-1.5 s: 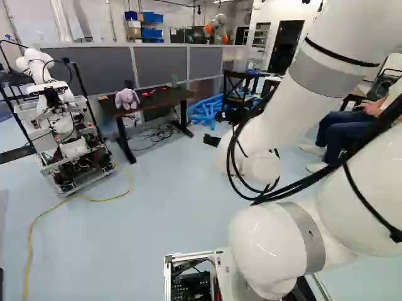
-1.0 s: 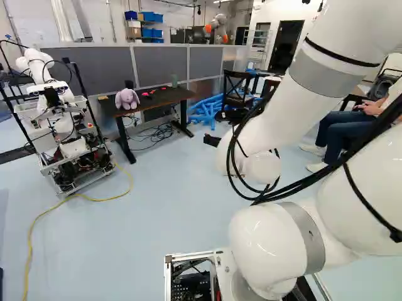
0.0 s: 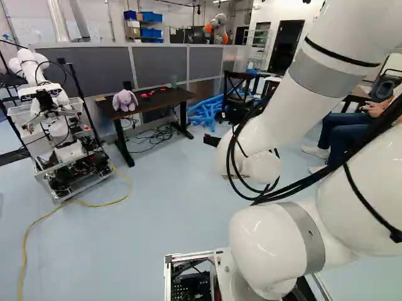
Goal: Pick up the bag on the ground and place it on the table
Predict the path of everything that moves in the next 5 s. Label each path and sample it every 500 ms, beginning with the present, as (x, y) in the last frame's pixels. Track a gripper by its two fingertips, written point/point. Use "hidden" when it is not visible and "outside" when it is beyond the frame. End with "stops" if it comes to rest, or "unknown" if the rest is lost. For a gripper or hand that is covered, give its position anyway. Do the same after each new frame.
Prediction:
brown and yellow tote bag: (240, 163) (235, 167) (229, 172) (231, 180) (231, 189) (227, 197) (222, 209) (220, 217) stops
robot's right gripper: (208, 135)/(235, 134) (208, 135)/(235, 134) (208, 135)/(235, 134) (208, 135)/(235, 134) (208, 135)/(235, 134) (208, 135)/(235, 134) (208, 135)/(235, 134) (208, 134)/(235, 134) (207, 131)/(233, 131) (208, 135)/(233, 136) (208, 141)/(231, 144)

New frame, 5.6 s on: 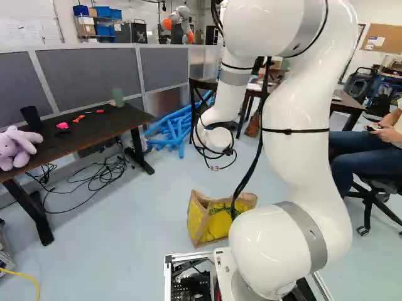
robot's right gripper: (203, 150)/(225, 154) (197, 159)/(219, 165) (192, 169)/(213, 176) (190, 175)/(210, 184) (192, 181)/(211, 190) (196, 186)/(215, 195) (201, 190)/(220, 200) (207, 192)/(225, 203) (208, 194)/(224, 207) (210, 196)/(221, 212) (211, 199)/(218, 216)

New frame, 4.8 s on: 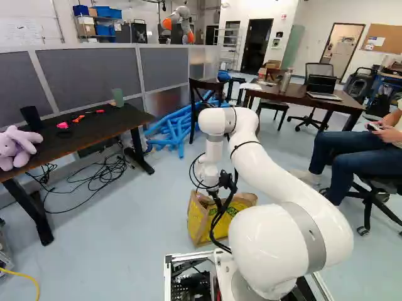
brown and yellow tote bag: (220, 217) (220, 217) (220, 218) (220, 218) (219, 218) (218, 214) (217, 211) (212, 208) (207, 209) (205, 214) (209, 216)
robot's right gripper: (210, 198)/(220, 215) (211, 200)/(218, 219) (211, 205)/(218, 224) (213, 212)/(216, 220) (215, 214)/(215, 216) (215, 211)/(216, 213) (214, 207)/(215, 209) (210, 205)/(210, 207) (205, 206)/(205, 208) (204, 211)/(205, 213) (208, 214)/(209, 216)

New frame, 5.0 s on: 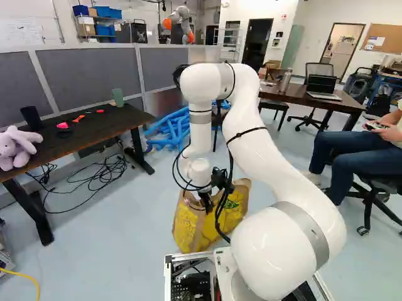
brown and yellow tote bag: (209, 216) (208, 214) (209, 211) (213, 205) (211, 198) (208, 196) (205, 198) (206, 196) (207, 191) (208, 183) (211, 176)
robot's right gripper: (208, 214)/(209, 216) (208, 212)/(209, 214) (210, 209)/(211, 211) (214, 201)/(216, 203) (213, 191)/(214, 193) (210, 188)/(212, 189) (210, 189)/(212, 190) (214, 185)/(216, 187) (215, 177)/(217, 179) (215, 169)/(217, 170) (216, 162)/(218, 163)

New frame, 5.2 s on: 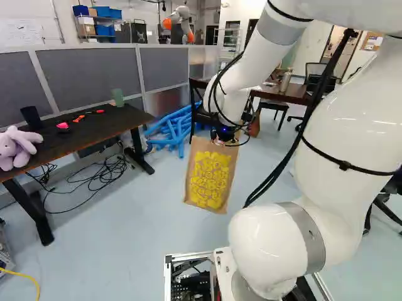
brown and yellow tote bag: (212, 173) (214, 167) (214, 162) (212, 156) (211, 148) (210, 140) stops
robot's right gripper: (217, 159)/(219, 160) (217, 153)/(220, 154) (217, 148)/(219, 148) (215, 141)/(218, 142) (213, 134)/(216, 134) (212, 127)/(214, 127) stops

